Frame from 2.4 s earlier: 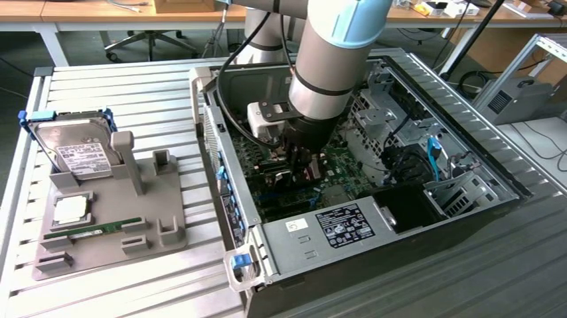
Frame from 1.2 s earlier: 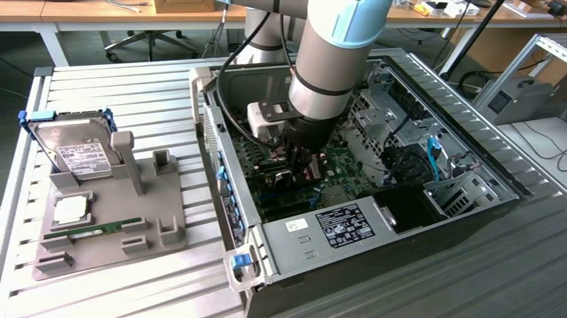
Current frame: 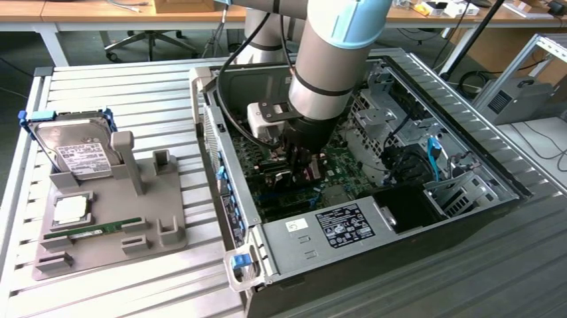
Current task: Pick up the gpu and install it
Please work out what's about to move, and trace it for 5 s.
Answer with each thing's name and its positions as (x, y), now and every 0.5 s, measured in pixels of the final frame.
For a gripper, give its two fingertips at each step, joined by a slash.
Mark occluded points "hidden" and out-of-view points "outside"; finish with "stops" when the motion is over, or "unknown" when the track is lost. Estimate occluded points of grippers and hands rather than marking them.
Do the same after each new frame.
gripper: (289, 171)/(292, 179) (289, 172)/(292, 180) (289, 172)/(292, 180) (289, 172)/(292, 180) (289, 172)/(292, 180) (289, 172)/(292, 180) (289, 172)/(292, 180) (289, 172)/(292, 180) (288, 167)/(294, 182) (290, 161)/(296, 176) (293, 151)/(299, 166)

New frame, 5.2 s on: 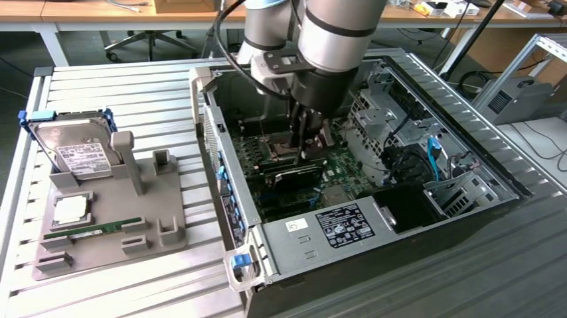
gripper: (295, 144)/(301, 159) (298, 134)/(305, 149) (298, 133)/(305, 148) (298, 133)/(305, 148) (298, 133)/(305, 148) (302, 141)/(302, 141) (298, 142)/(298, 142) (291, 143)/(291, 143) (289, 146)/(289, 146) (287, 151)/(287, 151) (286, 155)/(286, 155)

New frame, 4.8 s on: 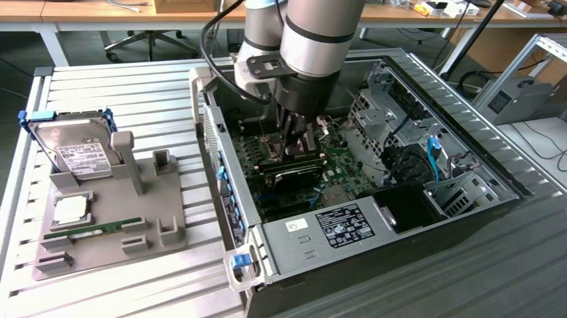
gripper: (286, 154)/(286, 154) (286, 155)/(286, 155) (286, 156)/(286, 156) (285, 157)/(285, 158) (285, 160)/(285, 160) (284, 163)/(284, 163) (283, 162)/(283, 162) stops

